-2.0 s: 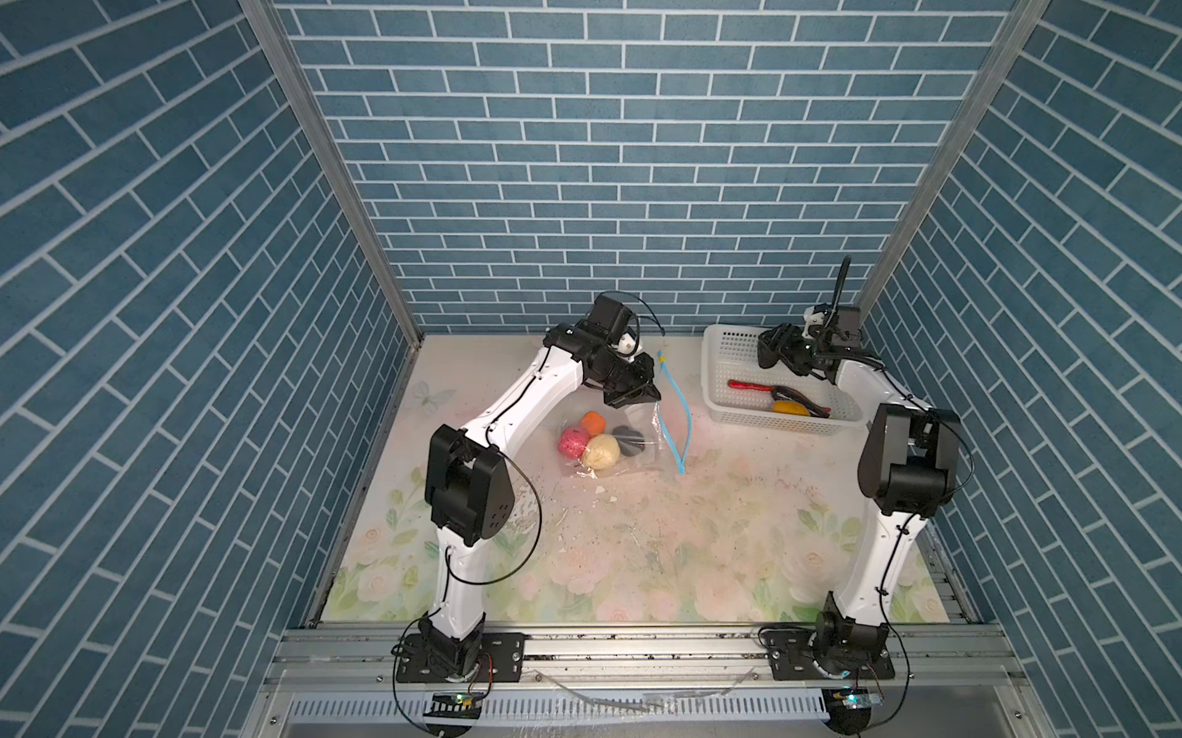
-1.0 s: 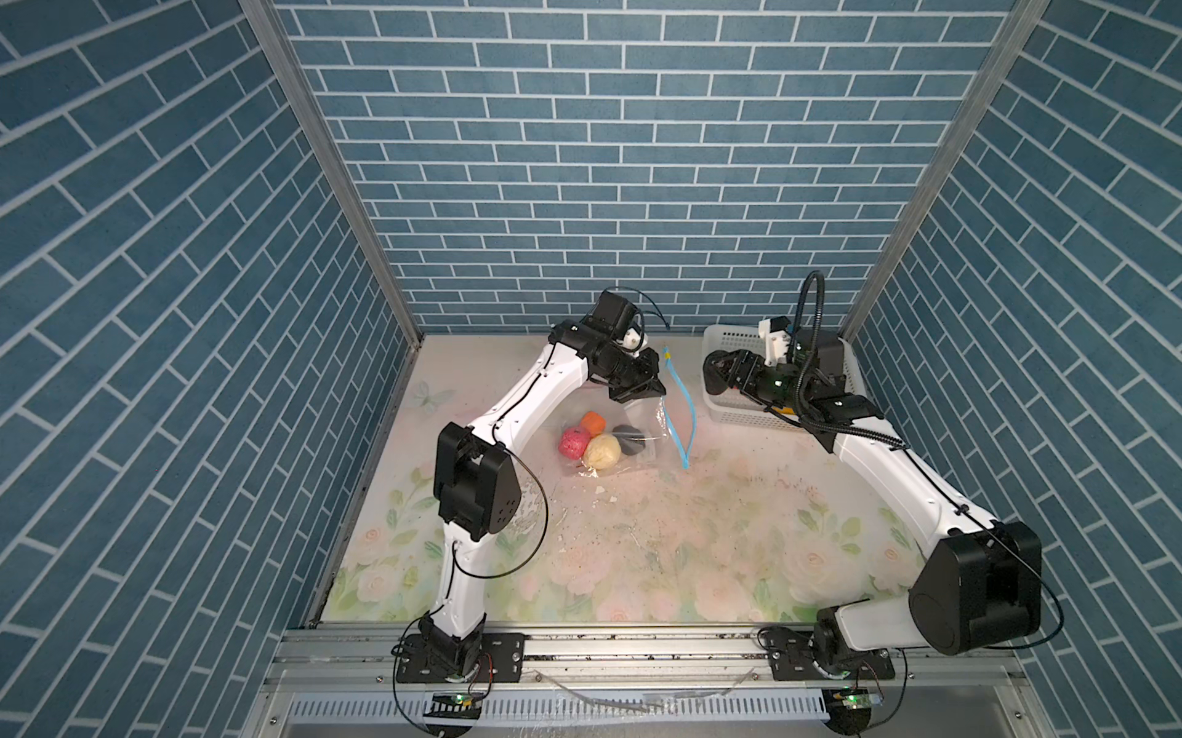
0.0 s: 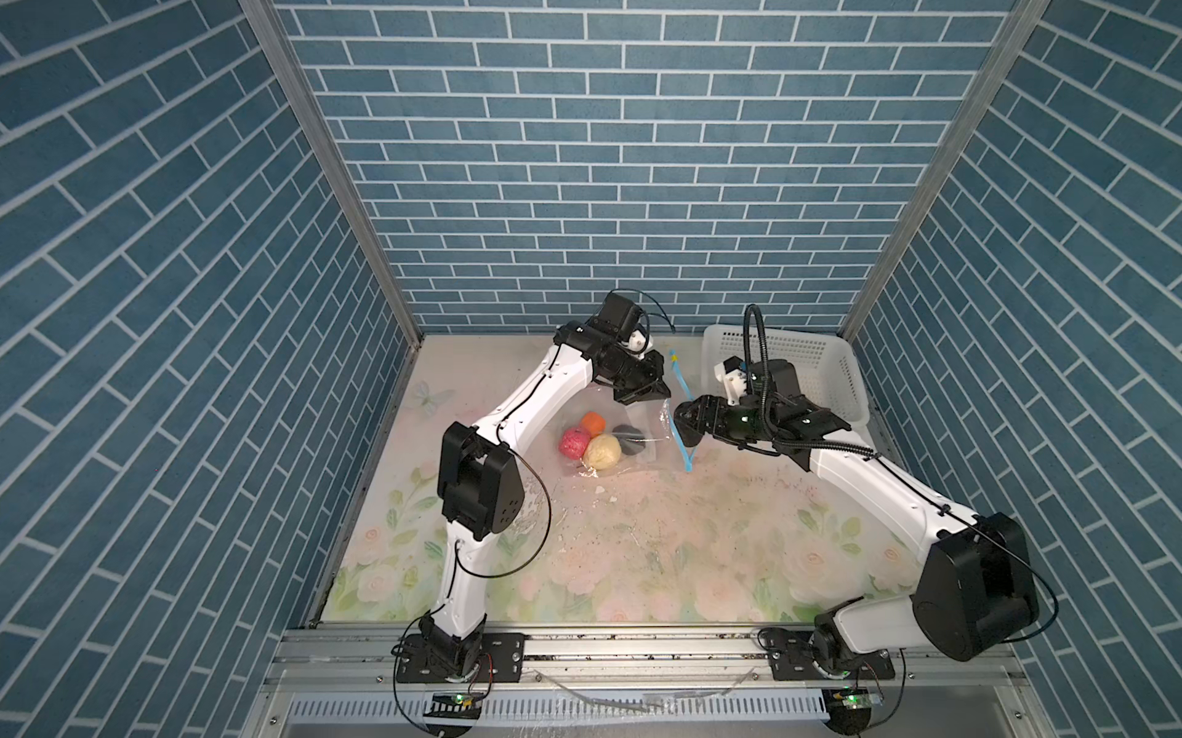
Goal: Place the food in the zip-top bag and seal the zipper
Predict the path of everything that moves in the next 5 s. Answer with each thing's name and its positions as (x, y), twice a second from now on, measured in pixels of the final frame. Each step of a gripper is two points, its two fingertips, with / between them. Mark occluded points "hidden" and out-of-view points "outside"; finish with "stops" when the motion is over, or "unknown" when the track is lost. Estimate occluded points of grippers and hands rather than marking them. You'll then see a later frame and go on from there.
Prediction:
dark avocado: (689, 424) (691, 436) (692, 446) (694, 446) (671, 453) (652, 448) stops
robot's right gripper: (677, 416)/(698, 423) (679, 429)/(700, 437) (679, 441)/(701, 449) (680, 440)/(703, 448) (681, 443)/(706, 451) (687, 440)/(711, 446) (742, 374)/(771, 381) (773, 385)/(810, 393) (779, 395)/(817, 401) (771, 408)/(813, 414) (765, 412)/(806, 418)

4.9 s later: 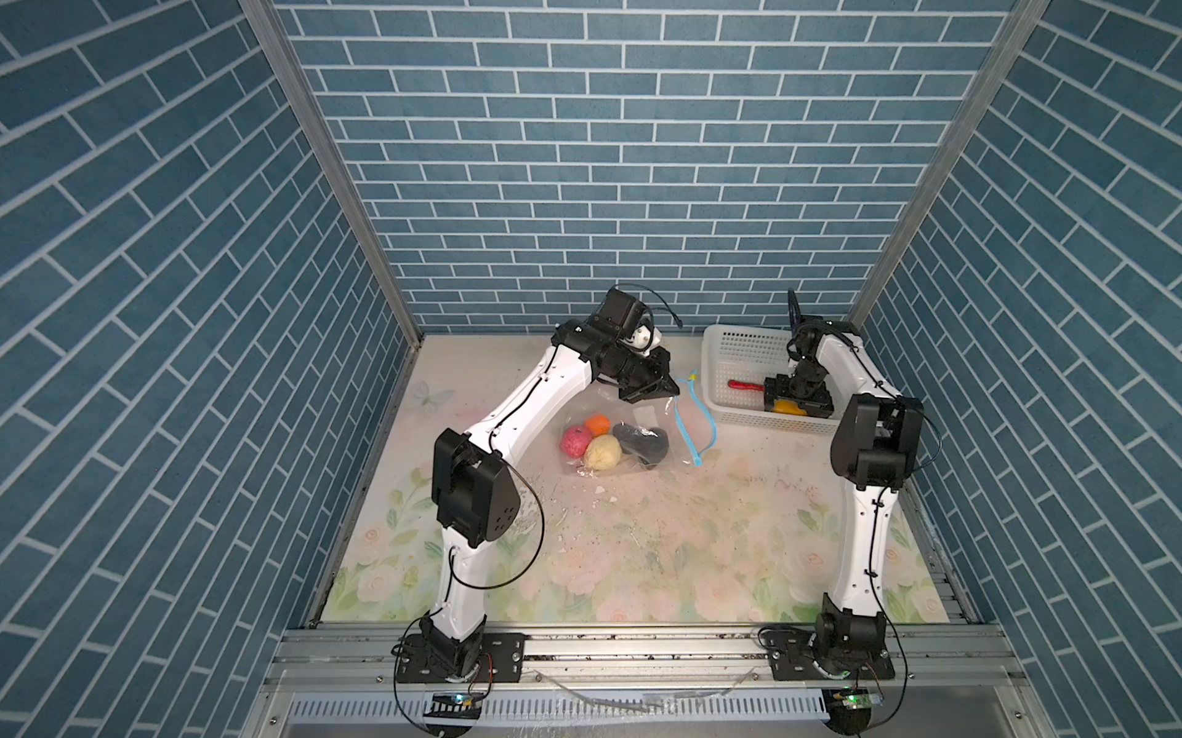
yellow-orange mango: (789, 406) (766, 402) (757, 399) (750, 390) (750, 376) (742, 389) (729, 407) (715, 421) (709, 425) (709, 432) (709, 439)
robot's right gripper: (766, 413)/(807, 419) (746, 409)/(781, 414) (739, 402)/(769, 408) (733, 385)/(760, 395) (733, 364)/(756, 380) (727, 374)/(749, 390) (713, 396)/(737, 411) (695, 411)/(718, 425) (691, 414)/(714, 428) (691, 420)/(715, 434) (690, 430)/(715, 444)

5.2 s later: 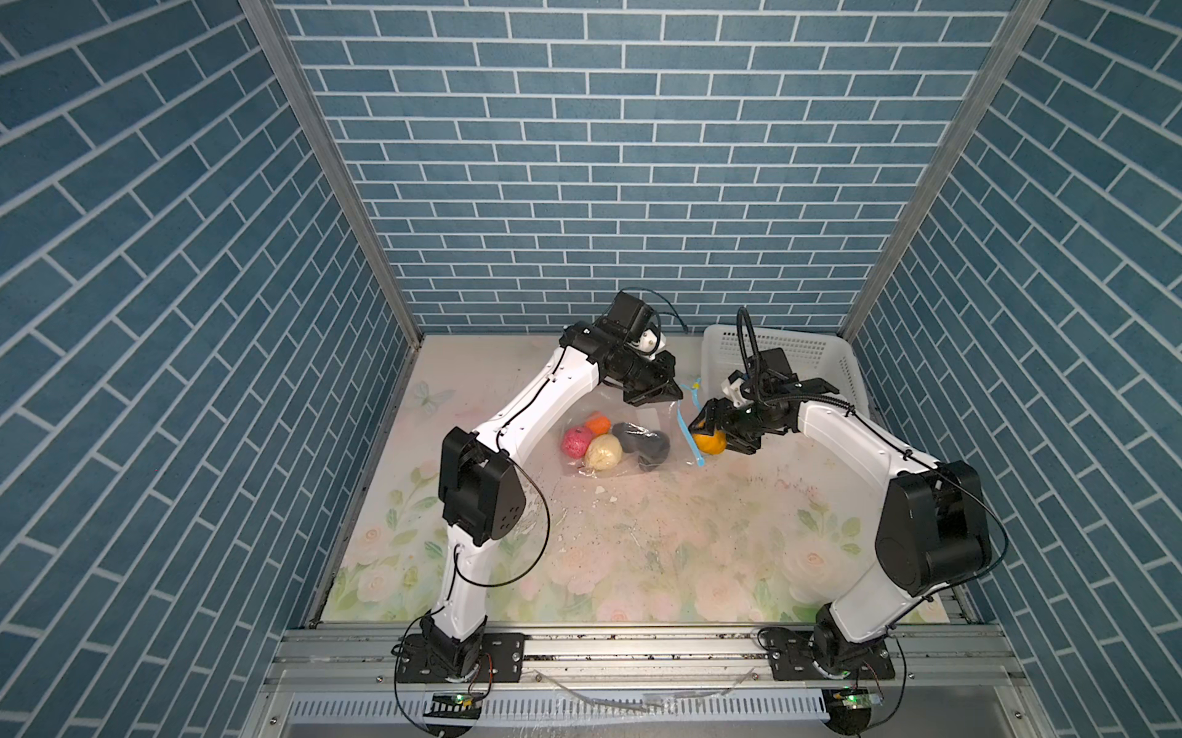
yellow-orange mango: (709, 441) (711, 443) (711, 443) (711, 443) (711, 443) (710, 443) (706, 442) (696, 442) (678, 448) stops
robot's right gripper: (690, 430)/(716, 444) (689, 432)/(716, 446) (688, 433)/(717, 448) (686, 433)/(717, 449) (684, 436)/(718, 453) (682, 435)/(718, 451) (681, 438)/(718, 453) (679, 436)/(717, 449) (677, 432)/(715, 443) (679, 431)/(719, 441) (730, 392)/(769, 401)

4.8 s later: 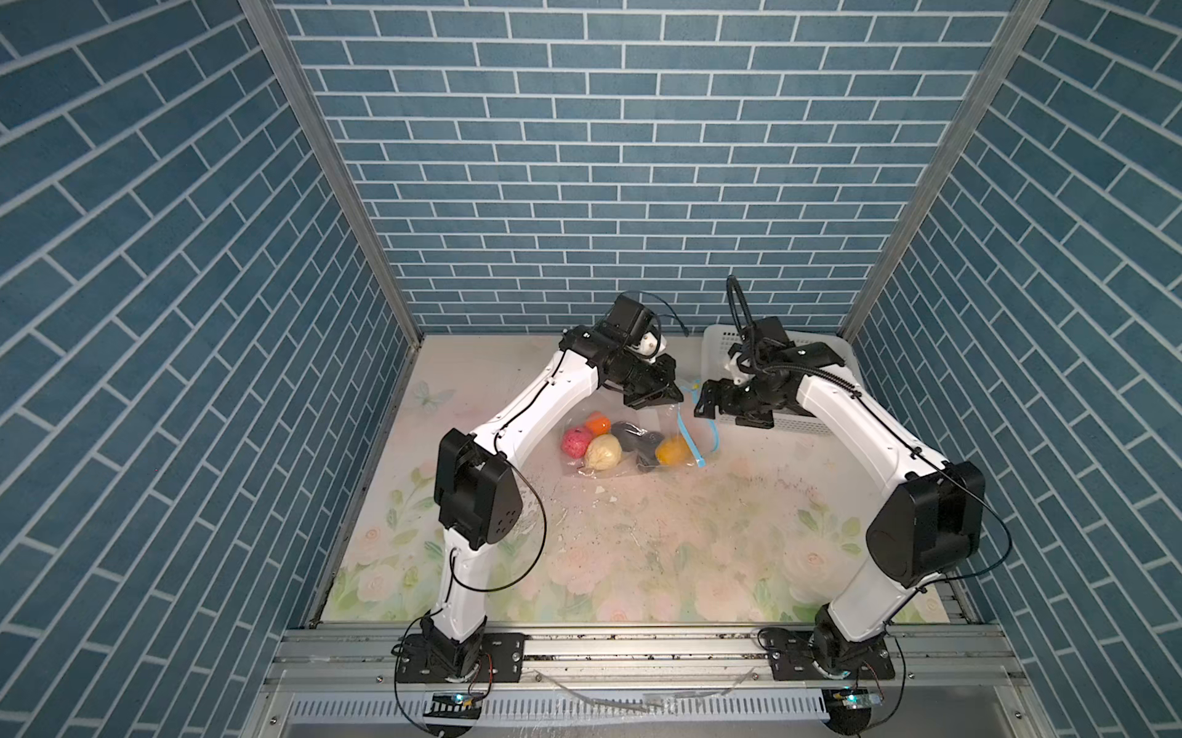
dark eggplant with green stem: (796, 400) (796, 400) (796, 400) (797, 402) (796, 401) (789, 397) (779, 389) (769, 382) (758, 376) (747, 370) (718, 404)
robot's right gripper: (699, 412)/(737, 421) (763, 369)/(802, 378) (782, 387)/(817, 391) (781, 397)/(815, 400) (777, 401)/(809, 403) (774, 396)/(797, 398) (767, 390)/(783, 393) (762, 384)/(777, 390) (760, 357)/(773, 365) (738, 356)/(750, 359) (708, 404)/(719, 402)

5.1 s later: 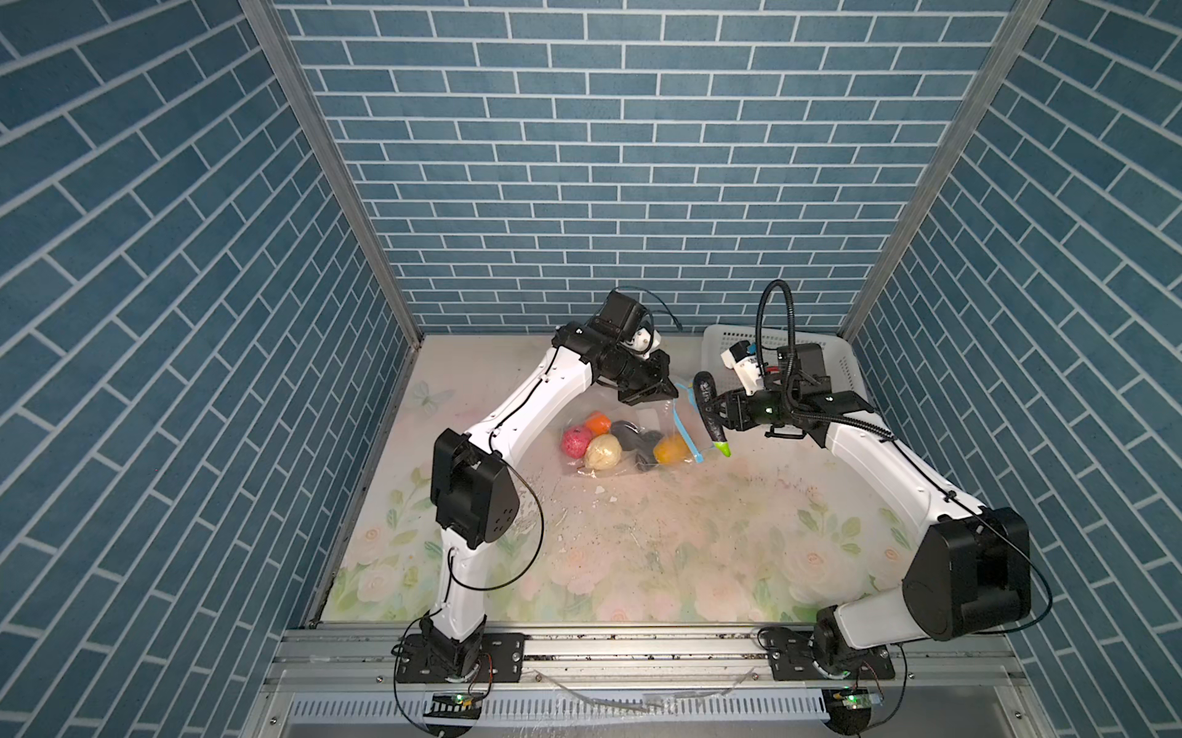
clear zip-top bag with blue zipper: (645, 432) (643, 432) (641, 432) (639, 434) (639, 434) (639, 434) (639, 434) (639, 434) (639, 434) (637, 428) (641, 406)
yellow-orange mango: (672, 450) (670, 448) (666, 450) (665, 452) (665, 453) (665, 454) (665, 453) (665, 452) (664, 452) (660, 446) (655, 428)
dark eggplant with green stem: (711, 413) (704, 426) (699, 438) (693, 435) (685, 433) (672, 431) (655, 430) (638, 429) (631, 428) (625, 425) (623, 413)
robot's left gripper: (676, 394)/(677, 394) (675, 393)/(675, 393) (674, 395)/(674, 395) (674, 396)/(674, 396) (674, 397)/(674, 397) (674, 397)/(674, 396) (673, 398)/(674, 397) (673, 396)/(673, 396) (673, 396)/(673, 396) (664, 390)/(664, 390) (639, 365)/(639, 365)
robot's right gripper: (703, 408)/(714, 405) (695, 427)/(705, 421) (689, 442)/(699, 434) (680, 434)/(690, 426) (672, 430)/(684, 424) (670, 435)/(684, 428) (694, 414)/(715, 411) (710, 426)/(728, 439) (704, 434)/(710, 439) (696, 425)/(697, 426) (683, 380)/(684, 380)

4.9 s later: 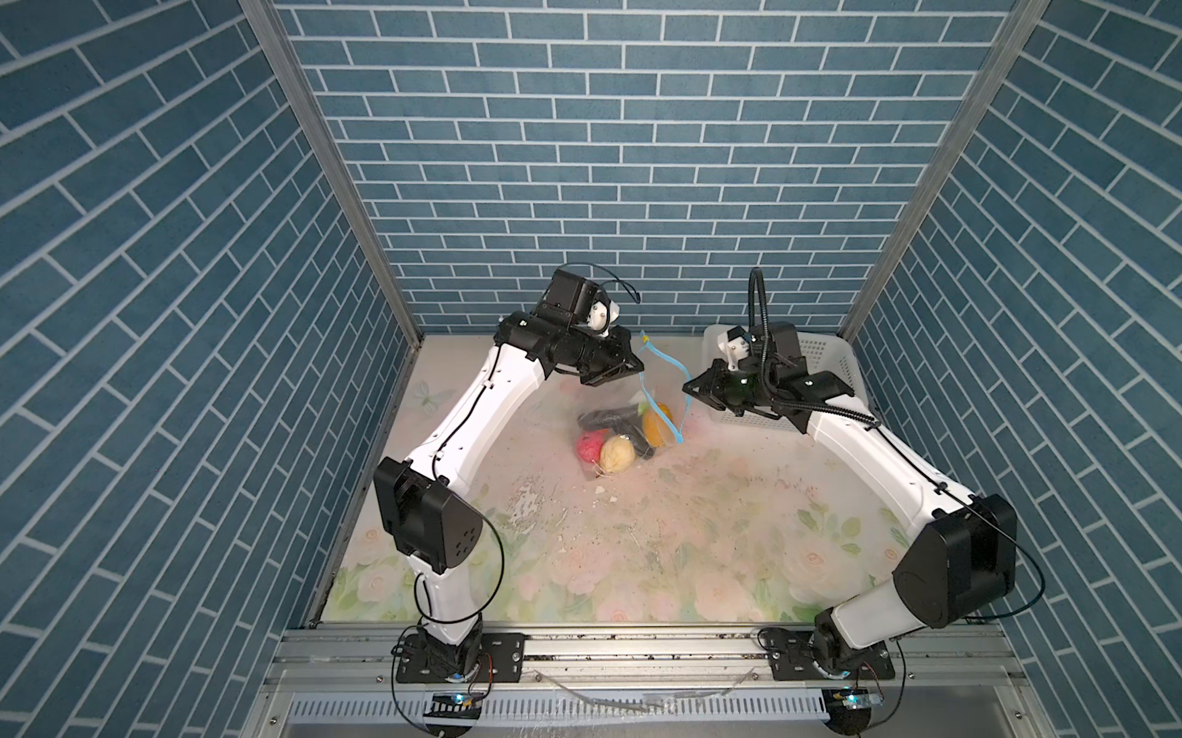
dark avocado: (643, 441) (667, 434) (660, 428) (629, 430) (638, 440) stops
yellow-orange mango: (656, 428) (654, 429) (632, 429) (601, 433) (614, 449) stops
dark eggplant with green stem: (615, 415) (653, 406) (652, 397) (617, 400) (625, 415) (626, 421) stops
pale yellow potato: (617, 454) (656, 455) (655, 455) (619, 458) (631, 471) stops
dark oval food piece: (626, 428) (658, 422) (656, 417) (623, 419) (625, 431) (621, 437) (611, 438) stops
robot's left gripper: (642, 367)/(642, 367) (633, 361)/(634, 361) (628, 357)/(629, 357) (618, 357)/(618, 356) (600, 372)/(601, 372) (600, 371)/(600, 371) (600, 373)/(600, 373) (597, 381)/(598, 381) stops
robot's right gripper: (685, 388)/(685, 388) (676, 359)/(676, 360) (667, 350)/(668, 350) (656, 357)/(657, 357) (657, 369)/(658, 370) (658, 370)/(663, 371) (667, 350)/(686, 351) (737, 324)/(758, 327) (750, 362)/(772, 357) (768, 375)/(788, 368) (770, 381)/(791, 370)

